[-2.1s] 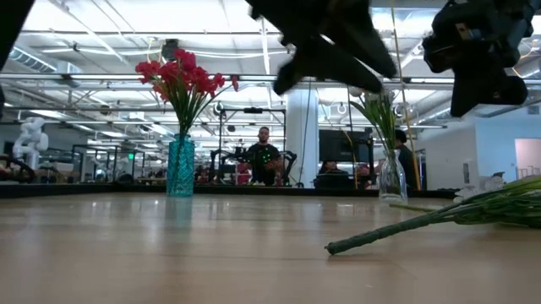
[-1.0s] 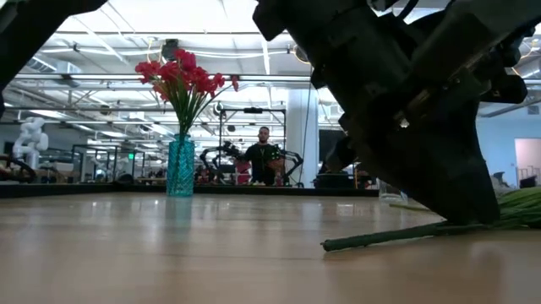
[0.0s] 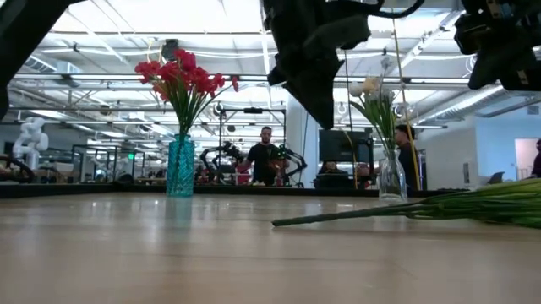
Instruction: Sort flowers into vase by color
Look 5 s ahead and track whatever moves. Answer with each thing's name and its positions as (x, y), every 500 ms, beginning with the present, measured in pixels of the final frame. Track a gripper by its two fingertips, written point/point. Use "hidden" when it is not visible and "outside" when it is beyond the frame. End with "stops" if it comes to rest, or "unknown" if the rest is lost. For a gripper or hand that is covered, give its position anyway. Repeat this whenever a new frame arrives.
white flower bunch: (469, 207) (469, 207) (469, 207) (469, 187) (450, 102) (367, 59) (339, 7) stops
robot's left gripper: (326, 127)/(326, 127) (362, 115)/(368, 111) (441, 130)/(459, 129) (426, 223)/(440, 231) (380, 110)/(381, 109) (351, 62)/(352, 62) (339, 36)/(339, 35) (341, 30)/(341, 29) (348, 21)/(349, 20) (349, 10)/(349, 9) (352, 9)/(352, 8)
robot's right gripper: (473, 91)/(473, 91) (470, 96)/(470, 96) (465, 101)/(466, 102) (452, 102)/(452, 102) (474, 106)/(474, 106) (446, 73)/(446, 73) outside (381, 14)/(381, 15) (348, 19)/(350, 24) (336, 24)/(343, 38) (337, 25)/(339, 28)

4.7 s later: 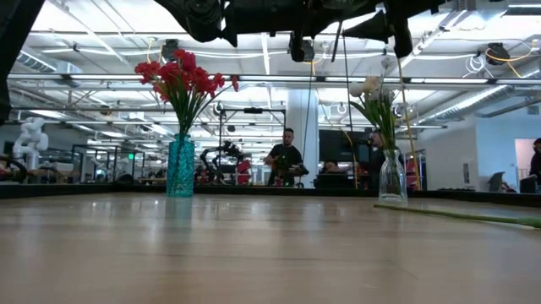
white flower bunch: (343, 8) (342, 8) (372, 15) (390, 27) (389, 49) (391, 65) (388, 79) (382, 94) (379, 101) (375, 107) (373, 111)
robot's left gripper: (351, 8)/(351, 6) (352, 15)/(353, 13) (334, 11)/outside (275, 25)/(275, 14) (235, 31)/(234, 20) (233, 33)/(232, 21) (233, 33)/(232, 21) (233, 34)/(232, 22) (232, 43)/(233, 33) (266, 55)/(267, 47) (363, 93)/(364, 91)
robot's right gripper: (336, 23)/(342, 35) (338, 28)/(339, 29) (360, 25)/(360, 26) (394, 62)/(394, 62) (389, 86)/(389, 86) (389, 99)/(389, 99) (389, 115)/(389, 115) (383, 127)/(388, 128) (388, 132)/(398, 135) (394, 100)/(401, 102) (411, 97)/(416, 100)

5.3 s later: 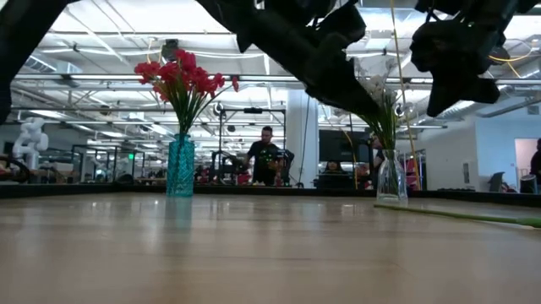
red tulip: (499, 220) (499, 220) (499, 220) (499, 220) (499, 220) (490, 220) (456, 127) (359, 92) (340, 78) stops
robot's left gripper: (375, 115)/(377, 114) (304, 123)/(304, 122) (264, 91)/(263, 89) (263, 89)/(263, 87) (264, 91)/(264, 89) (271, 79)/(271, 77) (276, 69)/(276, 69) (275, 66)/(274, 71) (287, 65)/(280, 81) (299, 82)/(293, 97) (301, 79)/(295, 93)
robot's right gripper: (430, 115)/(431, 116) (453, 142)/(453, 142) (456, 176)/(456, 176) (446, 195)/(457, 197) (467, 208)/(486, 210) (503, 242)/(504, 242) (389, 136)/(389, 136) (312, 101)/(312, 101) (294, 84)/(294, 84) stops

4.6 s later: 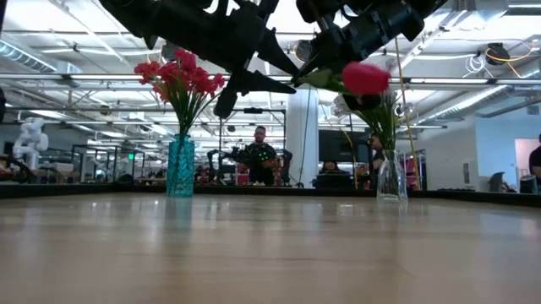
red tulip: (336, 80) (339, 77) (340, 71) (323, 57) (304, 42) (292, 31) (256, 23) (203, 16) (161, 13) (150, 35) (146, 46)
robot's left gripper: (302, 77)/(295, 93) (300, 82)/(297, 90) (296, 88)/(295, 90) (297, 87)/(297, 88) (311, 65)/(311, 65) (313, 51)/(314, 50) (252, 33)/(252, 33) (202, 12)/(202, 12) (171, 21)/(171, 21) (160, 44)/(161, 44) (155, 62)/(155, 62)
robot's right gripper: (294, 83)/(294, 83) (295, 82)/(295, 82) (293, 84)/(295, 87) (319, 71)/(325, 84) (367, 87)/(369, 92) (379, 131)/(379, 131) (414, 120)/(414, 120) (430, 122)/(430, 122) (441, 116)/(441, 116) (438, 110)/(438, 110) (439, 109)/(439, 110)

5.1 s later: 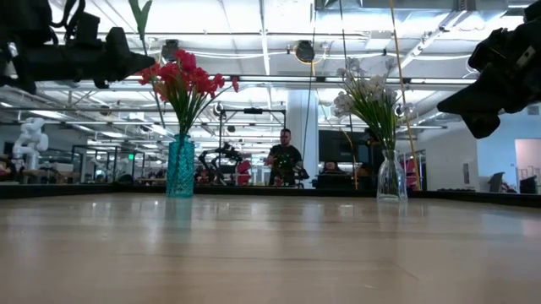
red tulip: (145, 47) (150, 47) (158, 50) (169, 59) (179, 75) (184, 85) (184, 92) stops
red flower bunch: (184, 97) (184, 97) (184, 97) (184, 97) (184, 97) (184, 97) (177, 93) (172, 91) stops
robot's left gripper: (156, 62)/(156, 62) (161, 65)/(162, 65) (171, 69)/(171, 69) (178, 75)/(178, 75) (183, 91)/(183, 91) (188, 101)/(188, 101) (185, 115)/(185, 115) (183, 119)/(185, 118) (184, 116)/(186, 114) (184, 103)/(185, 102) (180, 89)/(182, 87)

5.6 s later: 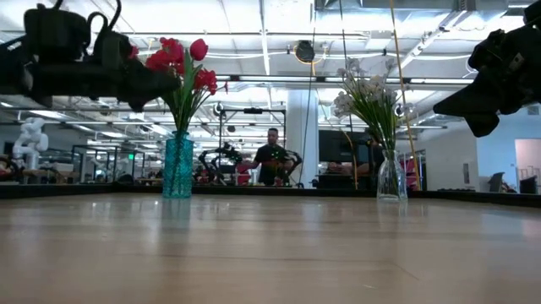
robot's left gripper: (180, 85)/(180, 81) (183, 100)/(183, 100) (157, 87)/(157, 87) (130, 95)/(130, 95) (124, 92)/(124, 92) (125, 93)/(123, 92) (126, 85)/(125, 84) stops
robot's right gripper: (434, 111)/(434, 111) (434, 111)/(434, 111) (435, 111)/(435, 111) (435, 111)/(435, 111) (439, 110)/(439, 110) (439, 110)/(439, 110) (454, 104)/(454, 104) (459, 102)/(459, 102) (454, 79)/(454, 79) (450, 65)/(450, 65) (449, 68)/(449, 68)

